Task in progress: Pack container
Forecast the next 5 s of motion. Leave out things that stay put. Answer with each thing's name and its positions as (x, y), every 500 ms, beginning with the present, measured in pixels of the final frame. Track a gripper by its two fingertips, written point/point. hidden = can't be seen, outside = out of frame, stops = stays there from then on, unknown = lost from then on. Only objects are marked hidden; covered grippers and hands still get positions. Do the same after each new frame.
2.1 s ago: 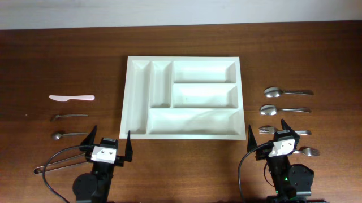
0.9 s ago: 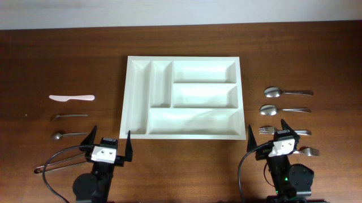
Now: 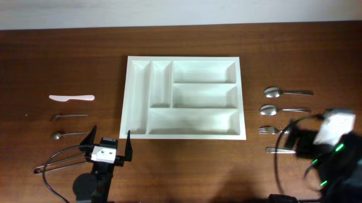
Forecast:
metal fork: (293, 151) (293, 151) (293, 151) (293, 151) (293, 151) (293, 151) (293, 151) (294, 152) (300, 149) (285, 130) (227, 103)
robot's right gripper: (291, 121)/(329, 125) (298, 81)/(336, 86) (341, 131)/(351, 165) (305, 138)/(312, 166) (294, 136)/(303, 160) (290, 135)/(298, 160) (288, 137)/(295, 162) (290, 149)/(291, 154) (295, 160)/(295, 160) (292, 114)/(292, 114) (226, 103)/(226, 103)

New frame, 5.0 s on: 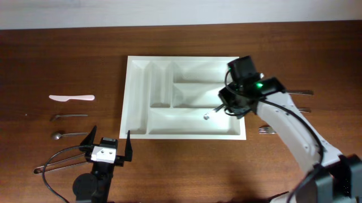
metal fork: (227, 103) hidden (200, 100) stops
metal fork: (285, 131) (285, 131) (285, 131) (285, 131) (285, 131) (285, 131) (285, 133) (285, 137) (278, 120) (246, 90) (211, 91)
robot's right gripper: (226, 103)/(226, 103) (216, 97)/(217, 100) (229, 82)/(241, 106) (304, 125)/(311, 150) (296, 124)/(305, 149) (291, 127)/(297, 151) (290, 131)/(294, 147) (292, 137)/(292, 137) (296, 123)/(296, 123) (242, 84)/(242, 85) (214, 93)/(214, 94)

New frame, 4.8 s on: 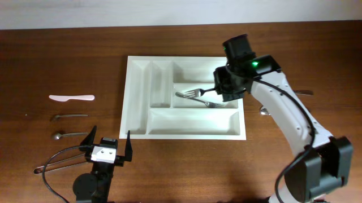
metal fork: (212, 90) (210, 92) (208, 95) stops
large metal spoon: (285, 110) (285, 110) (285, 110) (285, 110) (285, 110) (285, 110) (285, 110) (285, 110) (285, 109) (284, 99) (250, 66)
robot's right gripper: (216, 89)/(216, 90) (213, 93)/(214, 100) (256, 77)/(262, 102) (284, 88)/(292, 111) (284, 94)/(295, 115) (285, 93)/(293, 115) (286, 98)/(293, 119) (289, 99)/(295, 121) (289, 106)/(290, 112) (284, 108)/(284, 108) (255, 61)/(255, 61)

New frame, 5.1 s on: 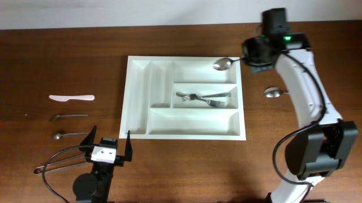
large metal spoon: (242, 59) (227, 64) (218, 70) (217, 71) stops
large metal spoon: (288, 92) (288, 92) (288, 92) (288, 92) (288, 92) (288, 92) (288, 92) (288, 92) (288, 92) (285, 90) (275, 69)
robot's right gripper: (244, 58)/(244, 58) (215, 62)/(215, 64) (217, 58)/(221, 72) (266, 52)/(276, 72) (269, 57)/(285, 76) (279, 78)/(289, 99) (281, 81)/(288, 102) (283, 83)/(290, 104) (289, 88)/(297, 108) (294, 98)/(294, 98) (290, 78)/(290, 79)

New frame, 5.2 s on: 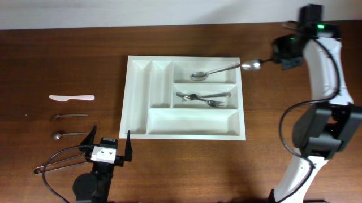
large metal spoon: (215, 72) (213, 75) (210, 80) (205, 81) stops
large metal spoon: (270, 60) (232, 64) (210, 72) (207, 73) stops
robot's left gripper: (97, 127)/(128, 131) (97, 127)/(128, 131) (97, 127)/(128, 131) (97, 127)/(128, 131) (97, 127)/(128, 131) (94, 128)/(126, 133) (71, 138)/(103, 128) (63, 169)/(71, 137) (68, 167)/(72, 138) (57, 182)/(57, 153) (63, 182)/(61, 155)
robot's right gripper: (273, 59)/(273, 59) (221, 58)/(222, 59) (216, 51)/(221, 66) (245, 48)/(258, 70) (310, 84)/(332, 103) (308, 86)/(332, 102) stops

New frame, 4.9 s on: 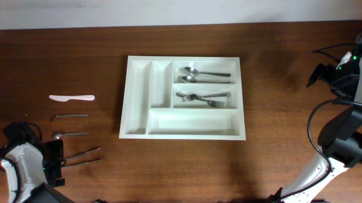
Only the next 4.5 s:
thin metal tongs: (68, 162) (68, 162) (68, 162) (68, 164) (67, 154) (95, 131) (154, 120) (168, 117) (175, 121) (180, 126)
robot's left gripper: (61, 183)/(60, 156) (69, 182)/(67, 156) (70, 182)/(69, 156) (72, 174)/(71, 162) (70, 166)/(70, 164) (92, 123)/(95, 117) (159, 119)/(162, 114) (167, 118)/(168, 111) (181, 125)/(182, 118) (184, 132)/(186, 119)

